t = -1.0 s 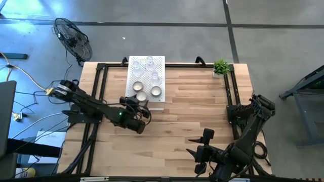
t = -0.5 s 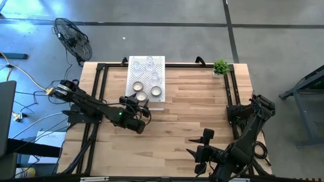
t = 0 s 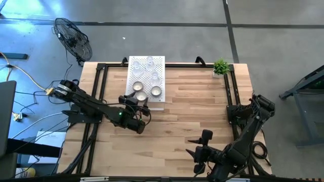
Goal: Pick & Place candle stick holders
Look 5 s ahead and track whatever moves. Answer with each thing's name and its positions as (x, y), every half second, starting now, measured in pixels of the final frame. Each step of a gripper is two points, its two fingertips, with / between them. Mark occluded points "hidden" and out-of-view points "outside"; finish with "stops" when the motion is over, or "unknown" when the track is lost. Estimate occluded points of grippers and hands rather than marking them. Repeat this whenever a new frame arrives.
robot's left gripper: (136, 91)/(148, 97) (138, 90)/(150, 96) (146, 92)/(157, 103) (145, 117)/(151, 133) (152, 126)/(154, 145) (153, 118)/(156, 128) (143, 106)/(143, 106) (97, 59)/(97, 59) (104, 78)/(104, 78) (114, 100)/(114, 100) (119, 109)/(119, 109)
robot's right gripper: (187, 148)/(188, 141) (187, 149)/(188, 141) (188, 151)/(189, 143) (184, 151)/(186, 143) (178, 161)/(178, 152) (168, 152)/(168, 145) (177, 121)/(177, 120) (217, 86)/(217, 86) (214, 103)/(214, 103) (210, 114)/(210, 114) (205, 115)/(205, 115)

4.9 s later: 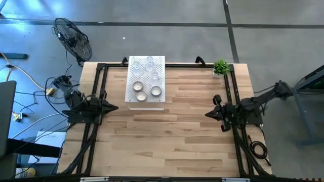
robot's left gripper: (118, 108)/(118, 108) (123, 115)/(123, 115) (123, 116)/(123, 116) (123, 120)/(123, 120) (123, 117)/(123, 117) (124, 111)/(124, 111) stops
robot's right gripper: (205, 115)/(205, 115) (202, 111)/(202, 111) (201, 105)/(201, 105) (200, 100)/(200, 100) stops

